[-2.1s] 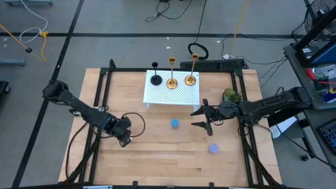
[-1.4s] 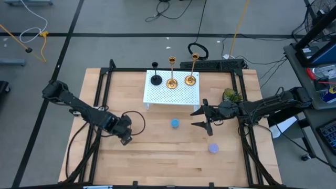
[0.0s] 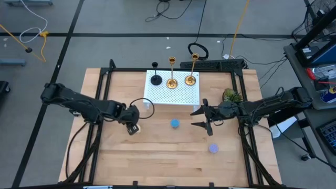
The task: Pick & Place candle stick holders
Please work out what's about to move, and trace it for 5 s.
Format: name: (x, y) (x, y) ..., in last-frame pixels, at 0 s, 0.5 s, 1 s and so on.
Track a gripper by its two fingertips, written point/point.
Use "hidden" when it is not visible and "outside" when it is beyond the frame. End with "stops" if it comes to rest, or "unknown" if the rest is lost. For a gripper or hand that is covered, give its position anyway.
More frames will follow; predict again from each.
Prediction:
yellow candle: (136, 129) (136, 128) (137, 128) (145, 117) (149, 100) (150, 96) (152, 95) stops
robot's left gripper: (133, 120)/(135, 124) (134, 121)/(136, 125) (135, 123)/(135, 123) (144, 115)/(144, 115) (146, 94)/(146, 94) (148, 90)/(148, 90) (150, 89)/(152, 90) (150, 88)/(152, 90) (143, 87)/(145, 90) (143, 90)/(144, 92) (143, 90)/(144, 93)
robot's right gripper: (191, 123)/(190, 115) (191, 123)/(190, 115) (191, 123)/(190, 115) (191, 123)/(190, 115) (191, 123)/(190, 114) (191, 122)/(190, 114) (191, 122)/(190, 114) (191, 123)/(190, 114) (186, 125)/(185, 118) (177, 133)/(176, 127) (176, 130)/(175, 125)

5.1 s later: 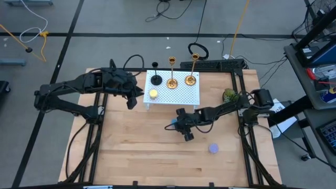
blue candle: (175, 123) (175, 123) (174, 125) (173, 118) (172, 101) (173, 97) stops
robot's right gripper: (176, 129)/(175, 124) (176, 126)/(176, 124) (176, 125)/(176, 125) (174, 125)/(174, 125) (174, 101)/(174, 101) (173, 99)/(173, 99) (174, 99)/(174, 98) (173, 98)/(173, 95) (177, 99)/(177, 94) stops

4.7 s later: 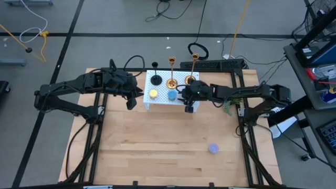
purple candle: (213, 149) (213, 149) hidden (213, 149) (213, 149) (213, 148) (214, 148) (207, 149) (196, 129) (192, 105) (191, 97)
robot's right gripper: (178, 98)/(178, 93) (181, 108)/(181, 102) (202, 144)/(200, 138) (220, 151)/(218, 145) (220, 153)/(216, 148) (220, 151)/(216, 147) (217, 150)/(217, 150) (207, 153)/(207, 153) (198, 134)/(198, 133) (190, 105)/(190, 105) (191, 101)/(191, 101)

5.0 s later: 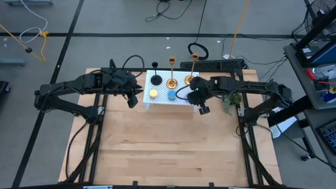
robot's left gripper: (142, 87)/(143, 90) (142, 87)/(143, 90) (142, 87)/(143, 90) (142, 87)/(143, 91) (142, 91)/(143, 94) (141, 91)/(142, 94) (141, 91)/(142, 94) (141, 91)/(142, 94) (140, 92)/(141, 95) (128, 88)/(128, 89) (127, 93)/(127, 93)
robot's right gripper: (191, 101)/(191, 101) (191, 100)/(191, 99) (190, 100)/(189, 97) (194, 98)/(194, 94) (193, 100)/(193, 97) (197, 98)/(198, 95) (198, 99)/(198, 96) (197, 95)/(197, 92) (198, 93)/(198, 90) (205, 96)/(205, 95) (208, 100)/(208, 100)

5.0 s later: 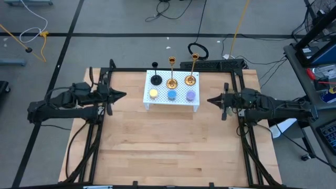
robot's left gripper: (127, 93)/(127, 93) (130, 99)/(130, 99) (132, 101)/(132, 102) stops
robot's right gripper: (208, 100)/(208, 100) (209, 104)/(209, 104) stops

